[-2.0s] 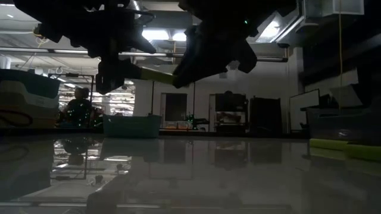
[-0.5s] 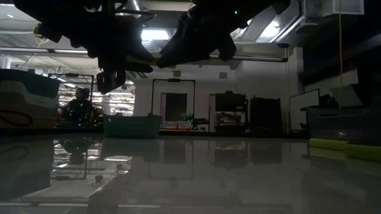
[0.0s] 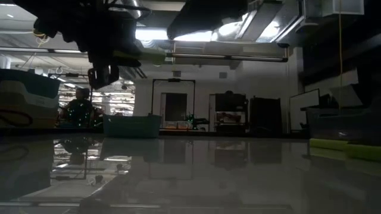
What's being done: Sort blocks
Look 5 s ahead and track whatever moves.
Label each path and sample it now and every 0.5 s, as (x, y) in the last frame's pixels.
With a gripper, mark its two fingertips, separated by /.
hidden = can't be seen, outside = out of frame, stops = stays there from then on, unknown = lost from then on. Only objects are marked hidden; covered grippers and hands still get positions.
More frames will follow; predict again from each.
yellow-green block: (367, 152) (367, 152) (367, 152) (367, 152) (368, 151) (370, 150) (370, 150) (314, 118) (213, 58) (142, 11) (143, 14)
robot's left gripper: (139, 66)/(139, 61) outside outside outside outside outside outside outside (88, 46)/(87, 34) (128, 32)/(127, 23) (139, 12)/(137, 1)
robot's right gripper: (169, 35)/(169, 31) (269, 22)/(249, 39) (301, 30)/(277, 49) (328, 41)/(305, 58) (369, 117)/(366, 115) outside outside (308, 130)/(306, 131) (182, 58)/(182, 65) outside outside

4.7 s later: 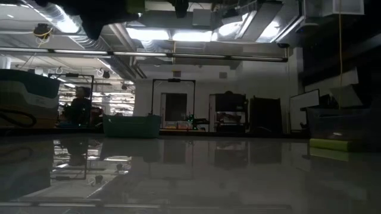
yellow-green block: (136, 4) (148, 21) (141, 11) (138, 5) hidden hidden (122, 7) hidden hidden hidden hidden
robot's left gripper: (138, 17)/(137, 6) (134, 19)/(132, 8) (124, 19)/(118, 7) (133, 21)/(129, 10) (139, 1)/outside outside (131, 3)/outside outside outside outside outside
robot's right gripper: outside (135, 1)/(135, 6) outside outside outside outside outside (181, 24)/(177, 36) (241, 78)/(234, 86) (266, 91)/(261, 98) (266, 91)/(261, 98)

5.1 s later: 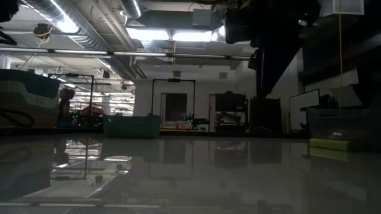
yellow-green block: (334, 145) (335, 145) (335, 145) (336, 145) (336, 145) (333, 145) (296, 145) (291, 145) (289, 146) (253, 119) (208, 87)
robot's left gripper: outside outside outside outside outside outside outside outside outside (62, 52)/(66, 27) (118, 61)/(127, 43)
robot's right gripper: (267, 91)/(261, 98) (273, 108)/(275, 110) (309, 142)/(315, 137) (314, 145)/(320, 138) (320, 140)/(327, 133) (322, 147)/(329, 141) (290, 139)/(295, 138) (282, 132)/(289, 132) (284, 151)/(289, 149) (259, 141)/(260, 140) (170, 60)/(172, 65)

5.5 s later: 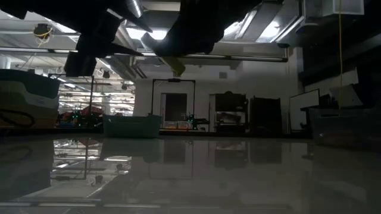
yellow-green block: (163, 54) (162, 63) (160, 71) (137, 68) (81, 47) (25, 27) hidden hidden hidden hidden hidden
robot's left gripper: (143, 54)/(152, 34) (143, 77)/(153, 58) (150, 83)/(159, 65) (154, 76)/(157, 71) (147, 77)/(149, 72) (44, 29)/(42, 21) outside outside (66, 19)/(62, 9) (105, 43)/(107, 41) (87, 51)/(90, 49)
robot's right gripper: (157, 50)/(160, 54) (155, 74)/(158, 76) (152, 72)/(156, 73) (153, 72)/(157, 74) (147, 64)/(152, 70) (197, 8)/(195, 20) outside/(254, 7) (285, 39)/(281, 51) (298, 39)/(292, 52) (311, 61)/(303, 72) (325, 47)/(316, 60)

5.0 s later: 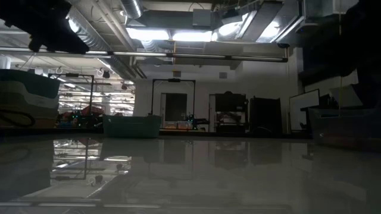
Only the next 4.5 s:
robot's left gripper: (87, 51)/(90, 49) (98, 56)/(96, 50) (109, 40)/(108, 35) (99, 40)/(98, 36) (99, 52)/(97, 49) (99, 54)/(97, 51) (100, 64)/(99, 61) stops
robot's right gripper: (325, 47)/(316, 60) (325, 40)/(315, 53) (326, 41)/(315, 53) (327, 46)/(317, 59) (325, 37)/(313, 51) (326, 37)/(309, 50) (317, 46)/(304, 52) stops

